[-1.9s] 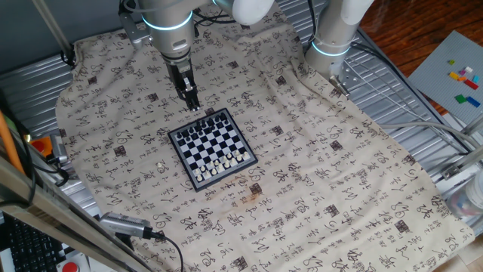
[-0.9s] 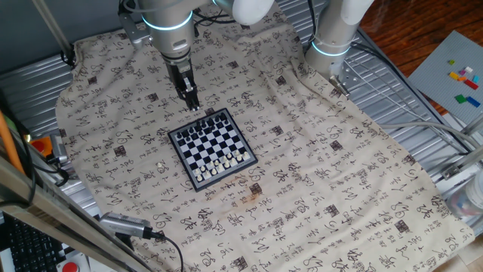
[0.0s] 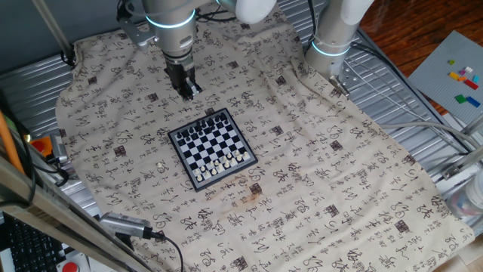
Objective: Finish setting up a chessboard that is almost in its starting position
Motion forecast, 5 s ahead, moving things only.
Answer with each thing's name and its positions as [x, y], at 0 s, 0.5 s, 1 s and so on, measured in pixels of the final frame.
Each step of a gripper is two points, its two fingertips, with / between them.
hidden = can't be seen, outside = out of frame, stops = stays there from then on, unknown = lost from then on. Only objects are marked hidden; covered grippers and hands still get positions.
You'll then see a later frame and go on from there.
gripper: [188, 103]/[184, 99] [186, 101]/[186, 101] [172, 112]/[172, 112] [163, 124]/[163, 124] [159, 132]/[159, 132] [159, 137]/[159, 137] [158, 138]/[158, 138] [157, 139]/[157, 139] [158, 138]/[158, 138] [159, 142]/[156, 139] [157, 155]/[149, 146]

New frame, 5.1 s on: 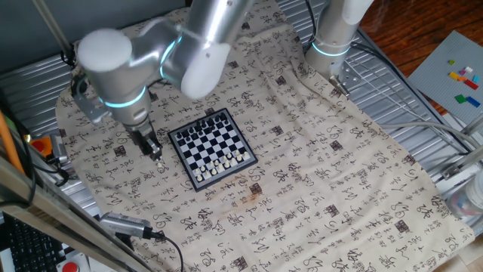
white chess pawn: [160, 165] [160, 165] [160, 165] [160, 165] [160, 166] [161, 166] [160, 165] [160, 160] [162, 152] stops
gripper: [155, 160]/[148, 151] [157, 165]/[149, 157] [156, 167]/[152, 162] [159, 166]/[155, 162] [159, 167]/[156, 163] [159, 166]/[157, 164] [158, 164]/[157, 163] [158, 158]/[157, 157] [162, 150]/[161, 149] stops

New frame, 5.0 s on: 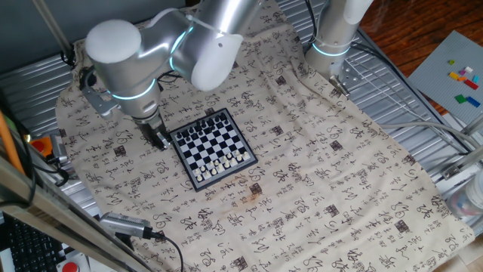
white chess pawn: [164, 150] [165, 149] [166, 150] [208, 150] [223, 149] [230, 148] [230, 148] [229, 148] [228, 148] [234, 147] [239, 146]
gripper: [162, 149]/[161, 148] [162, 148]/[161, 148] [169, 150]/[168, 149] [200, 148]/[199, 147] [220, 145]/[219, 144] [226, 145]/[225, 144] [225, 146]/[224, 145] [226, 145]/[224, 145] [226, 145]/[225, 144] [232, 144]/[230, 144] [237, 146]/[236, 145]

